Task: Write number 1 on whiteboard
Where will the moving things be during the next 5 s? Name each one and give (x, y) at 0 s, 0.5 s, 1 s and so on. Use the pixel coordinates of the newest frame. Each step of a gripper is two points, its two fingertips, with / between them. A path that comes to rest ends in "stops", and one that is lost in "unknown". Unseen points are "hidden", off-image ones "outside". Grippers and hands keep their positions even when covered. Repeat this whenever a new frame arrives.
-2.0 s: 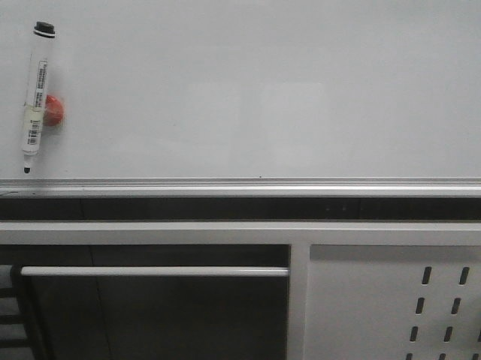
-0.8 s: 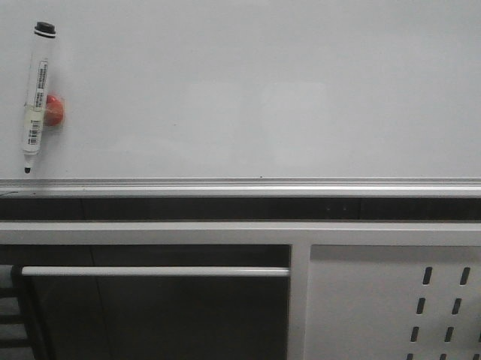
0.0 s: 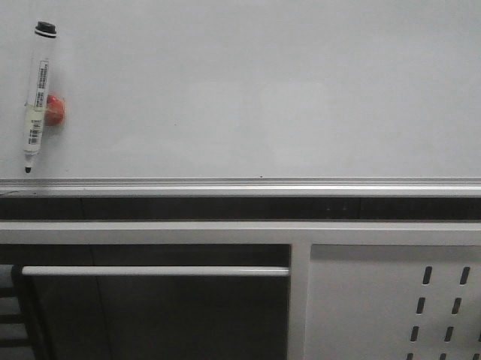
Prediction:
white marker with taped red magnet: (38, 97) (38, 97) (38, 97) (38, 97) (29, 93) (38, 117) (87, 123) (146, 123) (209, 99) (259, 79) (278, 101)
left gripper: outside (21, 113)/(0, 112) (42, 130)/(0, 128) (62, 145)/(15, 137) (42, 143)/(20, 140) (48, 170)/(28, 163) (92, 182)/(76, 173) (146, 190)/(134, 179) (197, 169)/(188, 156) (235, 151)/(226, 135) (249, 177)/(240, 159)

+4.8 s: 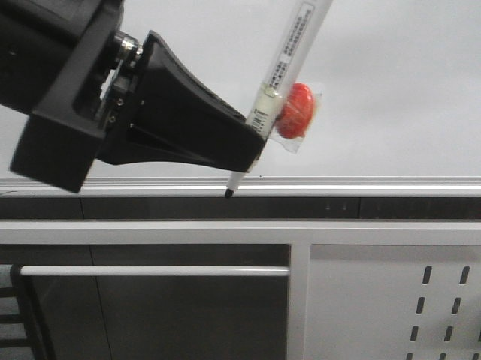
white marker with taped red magnet: (283, 79) (271, 135) (267, 157) (267, 157) (267, 157) (267, 157) (264, 153) (258, 145) (283, 101) (365, 59) (448, 17)
left gripper: (256, 155)/(247, 137) (238, 211)/(230, 191) (232, 234)/(223, 213) (232, 234)/(223, 213) (232, 234)/(223, 213) (232, 234)/(223, 213) (234, 217)/(219, 187) (239, 188)/(211, 144) (198, 141)/(165, 101) outside outside
right gripper: outside (347, 0)/(400, 25) (309, 24)/(363, 66) (281, 42)/(334, 95) (279, 42)/(329, 93) (273, 67)/(320, 115) (274, 88)/(313, 126) (284, 93)/(311, 118) (320, 54)/(340, 69) outside outside

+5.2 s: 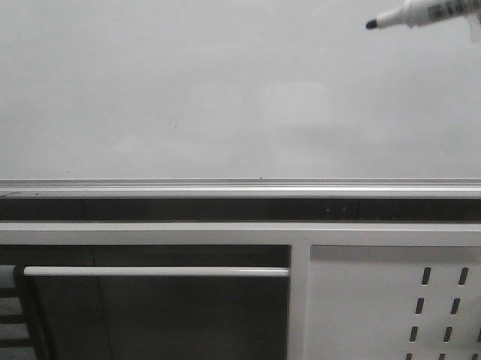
white marker with taped red magnet: (479, 0) (479, 2) (479, 8) (451, 13) (433, 10) (406, 0) hidden hidden hidden (351, 133) (328, 189)
right gripper: outside outside outside outside outside (460, 0)/(467, 0) outside outside outside (386, 140)/(415, 127) (390, 194)/(419, 167)

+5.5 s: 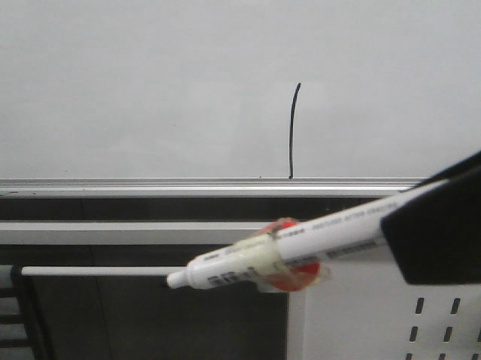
white marker with taped red magnet: (304, 245) (177, 172) (176, 121) (151, 98) (131, 97) (121, 104) (118, 98) (109, 84) (27, 25) (5, 0) (13, 0)
left gripper: outside outside (51, 200)/(49, 113) (74, 174)/(65, 95) (84, 159)/(76, 95) (85, 149)/(81, 106) (82, 138)/(78, 111) (74, 127)/(67, 106) (18, 50)/(10, 41) (5, 13)/(0, 6) (12, 15)/(0, 9)
right gripper: (395, 249)/(422, 206) (228, 147)/(267, 140) (216, 92)/(242, 96) (200, 60)/(227, 68) (178, 57)/(209, 67) (162, 65)/(194, 75) (172, 44)/(207, 54) (203, 0)/(242, 10) outside (261, 82)/(324, 90) (305, 133)/(348, 121)

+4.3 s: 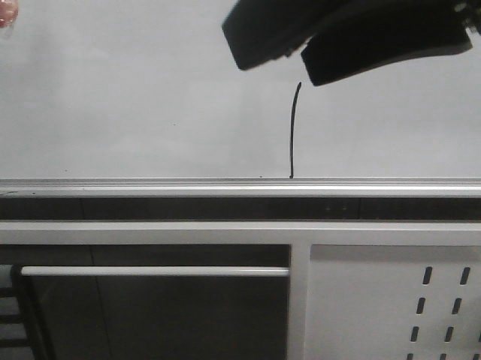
white marker with taped red magnet: (0, 0) (13, 0) (13, 0) (13, 0) (18, 0) (46, 0) (73, 0) (89, 8) (63, 47) (49, 94) (68, 87)
left gripper: (0, 11)/(0, 4) (11, 15)/(0, 9) (12, 14)/(0, 8) (13, 13)/(0, 7) (18, 12)/(5, 6) (41, 12)/(29, 4) (65, 13)/(52, 2) (80, 23)/(66, 11) (61, 74)/(42, 67) (51, 128)/(29, 125) (70, 119)/(47, 115)
right gripper: (232, 48)/(308, 68) (305, 133)/(348, 121) outside outside outside outside outside outside outside outside outside

